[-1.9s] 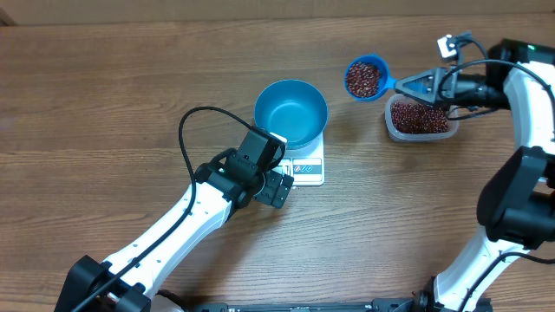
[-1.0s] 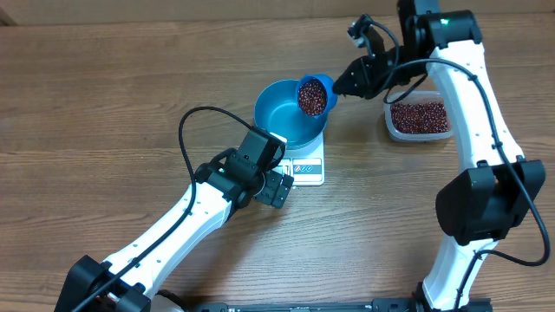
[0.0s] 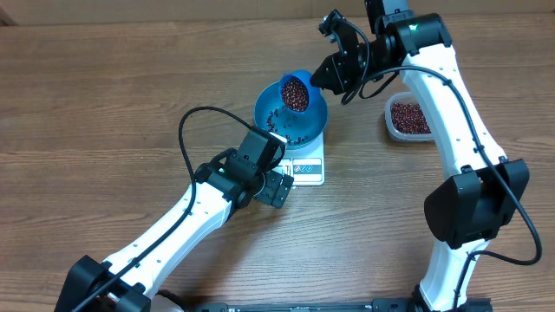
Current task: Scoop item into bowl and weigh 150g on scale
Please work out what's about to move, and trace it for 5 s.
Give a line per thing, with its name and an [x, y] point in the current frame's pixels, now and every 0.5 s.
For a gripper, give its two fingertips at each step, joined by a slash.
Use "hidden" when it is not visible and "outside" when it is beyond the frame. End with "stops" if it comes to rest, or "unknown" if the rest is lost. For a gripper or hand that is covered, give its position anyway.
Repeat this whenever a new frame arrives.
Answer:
blue measuring scoop: [302, 90] [303, 88] [305, 86] [303, 86] [299, 89] [297, 87] [298, 79] [295, 84] [293, 88] [293, 77] [330, 65]
robot's right gripper: [314, 81]/[314, 81] [313, 79]/[313, 79] [316, 75]/[316, 75] [316, 75]/[316, 75] [305, 81]/[305, 81] [304, 80]/[304, 80] [308, 75]/[308, 75] [300, 83]/[300, 83] [299, 85]/[299, 85] [299, 78]/[299, 78] [344, 58]/[344, 58]

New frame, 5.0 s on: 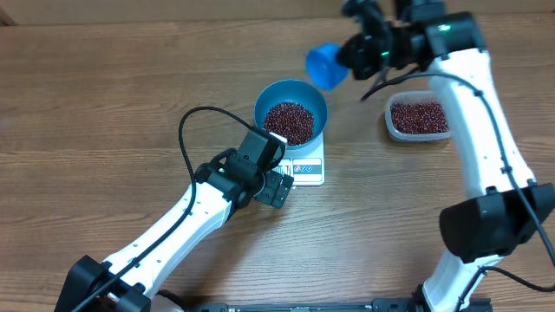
blue measuring scoop: [330, 65] [418, 83] [437, 110] [422, 114] [419, 113] [427, 113] [427, 105] [414, 88] [354, 81] [315, 76] [301, 80]
robot's right gripper: [344, 58]/[344, 58] [425, 73]/[425, 73] [436, 98]/[436, 98] [414, 108]/[414, 108] [415, 107]/[415, 107] [440, 106]/[440, 106] [454, 104]/[454, 104] [444, 84]/[444, 84] [369, 72]/[369, 72] [329, 63]/[329, 63] [306, 78]/[306, 78]

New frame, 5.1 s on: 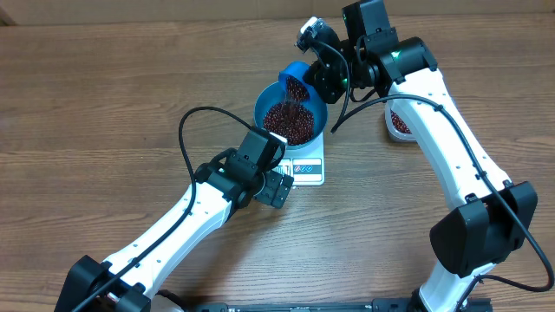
blue measuring scoop: [299, 81] [299, 79] [299, 76] [301, 80] [306, 88] [306, 88] [305, 88] [304, 90] stops

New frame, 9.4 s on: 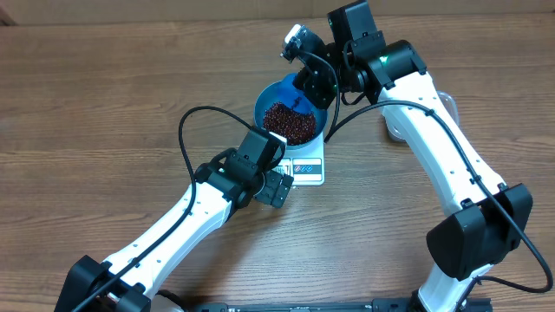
blue measuring scoop: [297, 92] [296, 89] [295, 87] [293, 85] [345, 68] [409, 90] [342, 92] [295, 88] [299, 98] [294, 107] [290, 107]
robot's right gripper: [297, 83]/[297, 83] [295, 84]/[295, 84] [294, 79]/[294, 79] [294, 79]/[294, 79] [335, 45]/[335, 45] [425, 75]/[425, 75] [338, 61]/[338, 61] [294, 79]/[294, 79] [296, 90]/[296, 90] [294, 100]/[294, 100] [289, 94]/[289, 94]

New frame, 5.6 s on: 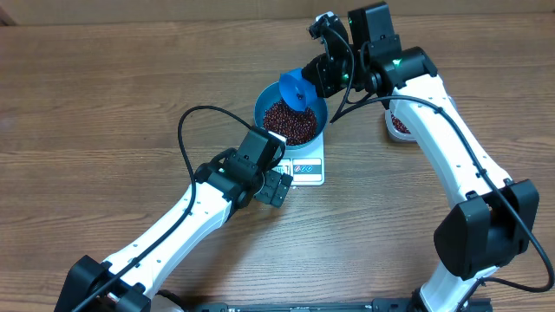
blue measuring scoop: [300, 88] [300, 88] [310, 73] [357, 83] [405, 92] [435, 101] [426, 106] [431, 112] stops
robot's right gripper: [306, 73]/[306, 73] [306, 73]/[306, 73] [317, 57]/[317, 57] [326, 59]/[326, 59] [411, 76]/[411, 76] [442, 84]/[442, 84] [433, 88]/[433, 88] [423, 90]/[446, 95] [430, 89]/[472, 95] [442, 88]/[486, 93] [417, 72]/[457, 75]

